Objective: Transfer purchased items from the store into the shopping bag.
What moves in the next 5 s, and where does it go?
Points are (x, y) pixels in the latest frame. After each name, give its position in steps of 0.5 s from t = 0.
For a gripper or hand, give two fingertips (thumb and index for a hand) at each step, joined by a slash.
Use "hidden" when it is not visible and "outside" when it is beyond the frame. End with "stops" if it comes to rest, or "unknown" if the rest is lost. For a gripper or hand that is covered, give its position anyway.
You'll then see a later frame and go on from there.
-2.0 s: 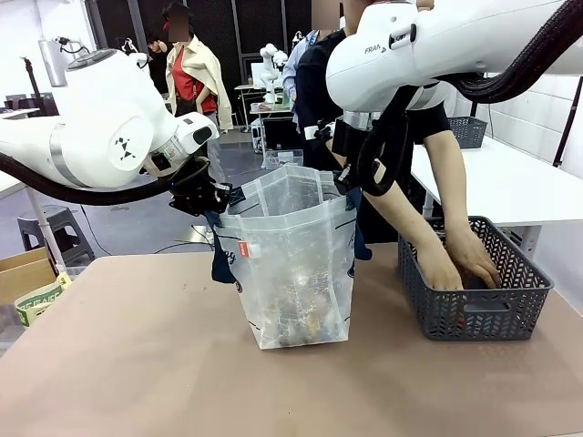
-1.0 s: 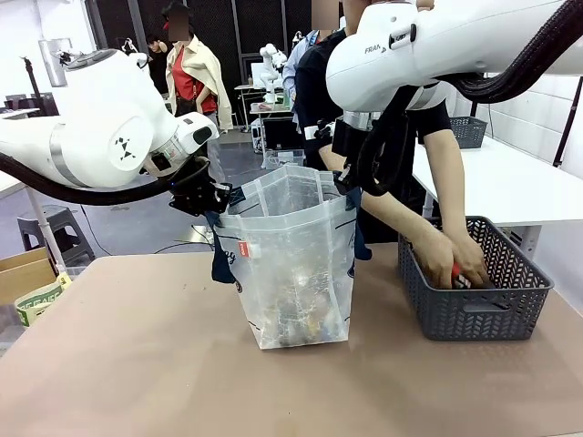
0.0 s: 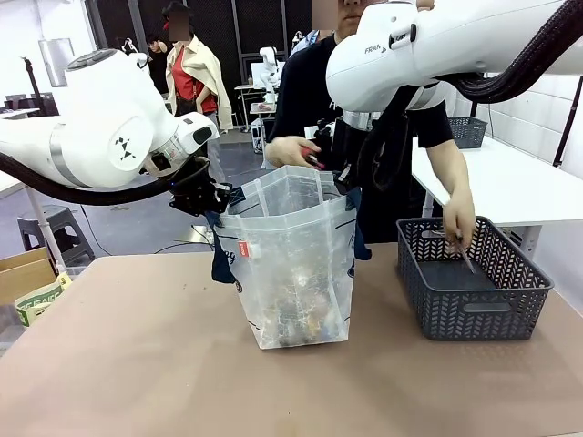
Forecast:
dark gray plastic basket: (471, 280) (471, 280) (471, 280) (471, 280) (471, 280) (471, 280) (471, 280) (471, 280) (470, 258) (467, 202) (483, 173)
small red and black item: (309, 156) (294, 177) (280, 199) (281, 319) (277, 334) stops
white pen with black cap: (465, 256) (391, 234) (317, 212) (289, 314) hidden hidden hidden hidden hidden hidden hidden
hand on the left: (320, 150)/(317, 168) (299, 160)/(292, 187) (279, 171)/(266, 206) (278, 156)/(263, 190) (294, 174)/(283, 190) (305, 187)/(296, 203) (306, 190)/(298, 207) (301, 192)/(293, 209) (324, 190)/(320, 206) (396, 185)/(399, 199) (445, 170)/(454, 185)
hand on the right: (453, 243)/(463, 249) (384, 212)/(394, 232) (315, 182)/(325, 215) (293, 147)/(300, 189) (359, 180)/(355, 195) (407, 220)/(410, 235) (416, 225)/(422, 240) (419, 219)/(430, 234) (430, 203)/(436, 219) (420, 170)/(422, 184) (432, 153)/(435, 164)
robot's left gripper: (223, 224)/(223, 224) (223, 224)/(223, 224) (223, 224)/(223, 224) (223, 224)/(223, 224) (223, 224)/(223, 224) (223, 224)/(223, 224) (223, 224)/(223, 224) (223, 224)/(223, 224) (223, 224)/(223, 224) (223, 224)/(223, 224) (235, 218)/(235, 218)

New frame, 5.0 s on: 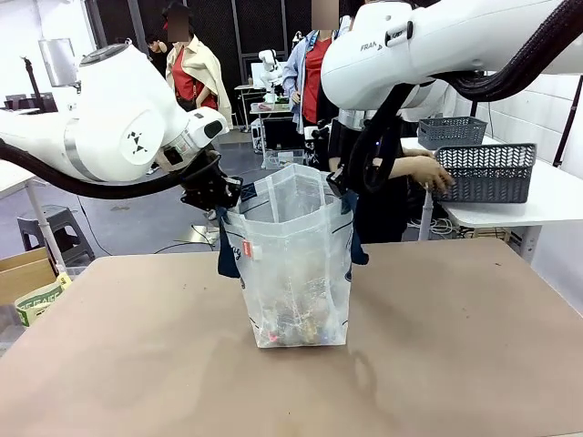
translucent shopping bag with navy handles: (292, 259) (293, 262) (294, 265) (292, 264) (293, 265) (290, 267) (285, 271) (284, 271) (285, 272) (282, 274) (281, 276)
dark gray plastic basket: (483, 173) (507, 167) (522, 169) stops
dark gray plastic basket: (452, 133) (452, 133) (452, 133) (452, 133) (452, 133) (452, 133) (452, 133) (452, 133) (455, 136) (471, 149) (486, 151)
hand on the left: (445, 170)/(454, 185) (488, 162)/(496, 172) (490, 174)/(497, 184) (450, 203)/(452, 213) (399, 236)/(394, 248) (382, 250)/(373, 262) (389, 249)/(380, 261) (392, 248)/(383, 261) stops
hand on the right: (432, 153)/(435, 164) (447, 148)/(452, 157) outside (424, 165)/(422, 175) outside outside outside outside (436, 127)/(443, 133) (455, 145)/(461, 140) (468, 148)/(476, 141)
robot's left gripper: (235, 218)/(235, 218) (253, 217)/(252, 217) (262, 217)/(262, 217) (252, 223)/(251, 223) (249, 223)/(248, 224) (258, 216)/(258, 216) (263, 213)/(263, 213) (270, 213)/(269, 213) (275, 215)/(275, 215) stops
robot's right gripper: (346, 214)/(345, 214) (331, 214)/(330, 214) (322, 217)/(321, 217) (322, 217)/(321, 217) (320, 218)/(319, 218) (309, 218)/(308, 218) (299, 219)/(299, 219) (300, 214)/(299, 214) (294, 211)/(293, 211) (287, 212)/(287, 212) (288, 213)/(287, 213)

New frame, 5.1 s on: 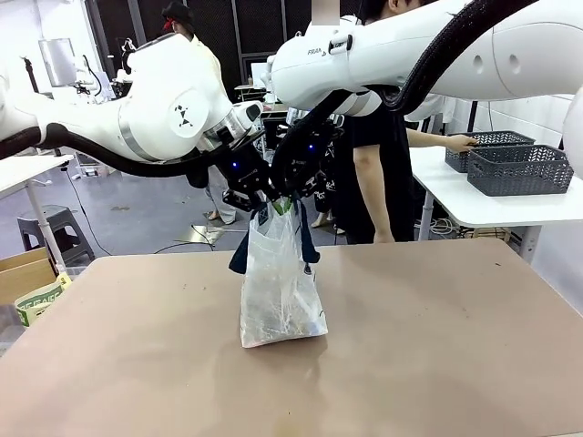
hand on the left: (393, 247)/(384, 259) (391, 247)/(383, 260) (383, 248)/(375, 261) (376, 249)/(367, 261) (360, 245)/(355, 257) (335, 228)/(343, 242) stops
hand on the right: (471, 148)/(479, 141) (456, 137)/(463, 133) outside outside outside outside (335, 210)/(334, 219) (336, 210)/(335, 219) (335, 211)/(334, 220) stops
robot's left gripper: (281, 214)/(273, 218) (300, 201)/(275, 216) (300, 194)/(265, 218) (306, 200)/(271, 221) (303, 214)/(265, 228) (298, 224)/(270, 233) (290, 224)/(279, 227) (284, 224)/(282, 224) stops
robot's right gripper: (288, 213)/(287, 213) (288, 213)/(287, 213) (288, 213)/(287, 213) (287, 214)/(287, 214) (287, 216)/(286, 216) (287, 216)/(286, 216) (285, 217)/(284, 217) (284, 216)/(283, 216) (282, 215)/(282, 215) (295, 204)/(279, 201) (319, 192)/(289, 181)

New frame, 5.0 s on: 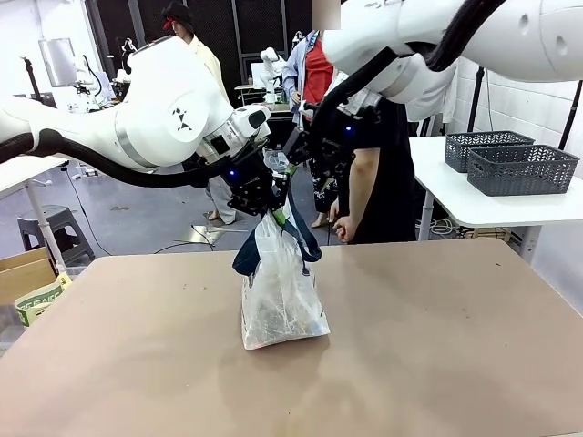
translucent shopping bag with navy handles: (282, 278) (282, 278) (282, 278) (282, 278) (282, 278) (281, 275) (272, 266) (232, 241) (193, 216) (138, 218) (108, 235)
robot's left gripper: (283, 223)/(282, 223) (283, 223)/(282, 223) (283, 223)/(282, 223) (283, 223)/(282, 223) (283, 223)/(282, 223) (283, 222)/(282, 223) (272, 214)/(271, 214) (232, 176)/(230, 176) (182, 160)/(181, 160) (127, 172)/(126, 172) (95, 183)/(94, 183)
robot's right gripper: (319, 192)/(289, 181) (353, 181)/(335, 176) (368, 167)/(362, 176) (379, 166)/(378, 180) stops

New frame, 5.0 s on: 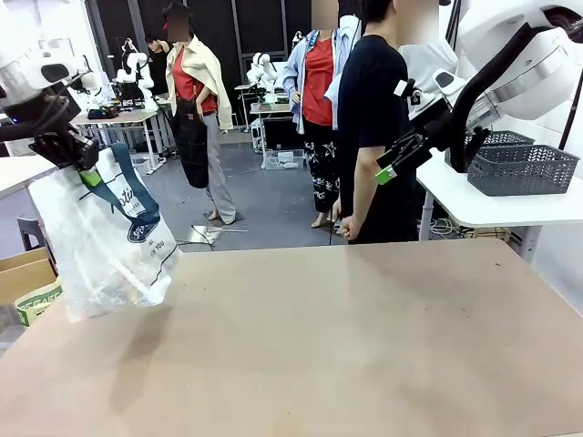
translucent shopping bag with navy handles: (108, 235) (111, 237) (97, 250) (84, 263) (73, 274) stops
hand on the left: (339, 229)/(344, 239) (340, 229)/(345, 239) (342, 230)/(347, 240) (345, 231)/(348, 241) (347, 232)/(350, 242) (347, 233)/(351, 243) (346, 237)/(350, 246) stops
hand on the right: (334, 212)/(333, 221) (336, 213)/(335, 222) (338, 213)/(337, 223) (340, 214)/(339, 223) (341, 214)/(341, 224) (340, 215)/(340, 225) (339, 219)/(338, 229) (342, 222)/(341, 233) stops
robot's left gripper: (95, 183)/(94, 183) (101, 190)/(100, 189) (98, 197)/(96, 197) (73, 212)/(72, 212) (53, 235)/(52, 234) (57, 241)/(56, 240) (62, 237)/(58, 236) (68, 231)/(48, 226) (69, 222)/(37, 213) (69, 212)/(38, 203) (100, 185)/(86, 175)

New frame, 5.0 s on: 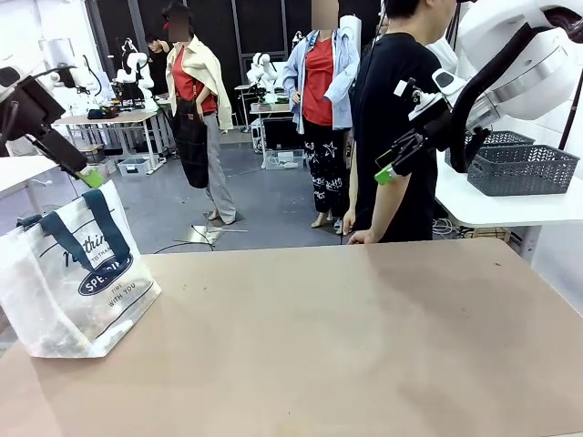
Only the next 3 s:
robot's left gripper: (100, 185)/(86, 175) (138, 191)/(144, 171) (145, 203)/(163, 178) stops

